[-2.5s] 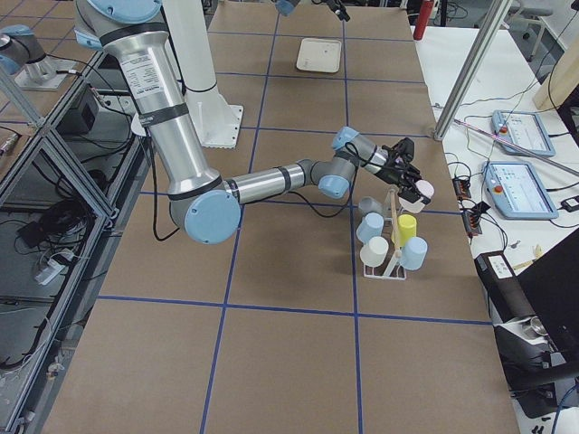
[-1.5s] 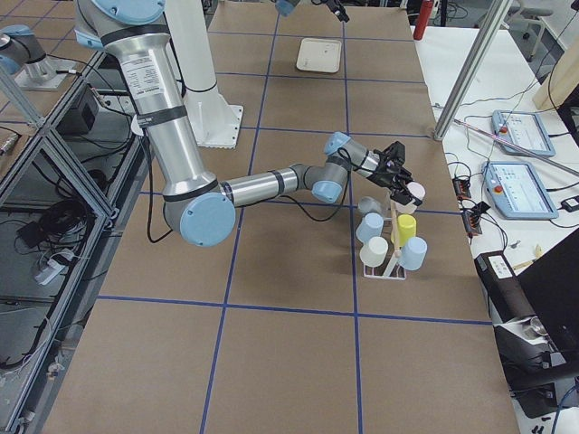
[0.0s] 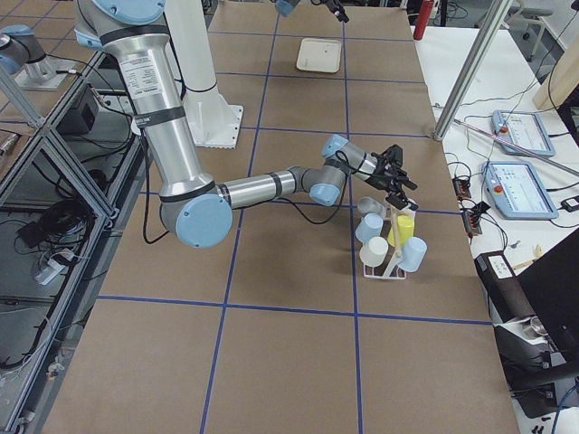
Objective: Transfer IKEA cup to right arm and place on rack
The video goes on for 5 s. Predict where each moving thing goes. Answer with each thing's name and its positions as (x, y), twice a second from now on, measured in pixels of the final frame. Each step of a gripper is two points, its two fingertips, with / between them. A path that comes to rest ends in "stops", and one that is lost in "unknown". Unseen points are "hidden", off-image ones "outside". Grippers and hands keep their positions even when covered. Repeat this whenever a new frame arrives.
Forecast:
robot's left gripper: (348, 22)/(343, 20) (347, 21)/(342, 19) (353, 7)/(346, 9) outside outside outside outside outside outside outside outside
robot's right gripper: (416, 189)/(416, 208) (418, 179)/(419, 198) (419, 188)/(425, 209) (394, 225)/(404, 250) (362, 246)/(373, 277) (335, 260)/(346, 292) (322, 272)/(330, 305) (317, 279)/(324, 313) (316, 278)/(322, 312) (320, 270)/(324, 303) (321, 265)/(325, 297)

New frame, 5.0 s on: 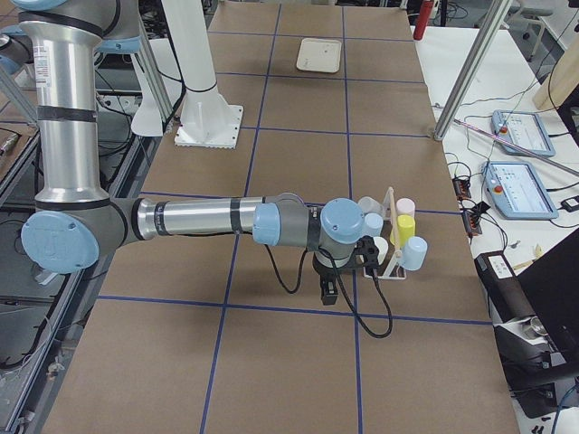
robot's right gripper: (321, 265)/(325, 297) (322, 264)/(326, 295) (324, 263)/(327, 294) (328, 263)/(331, 295) (327, 274)/(331, 305) (327, 273)/(330, 304) (328, 271)/(329, 302) (331, 270)/(328, 301) stops

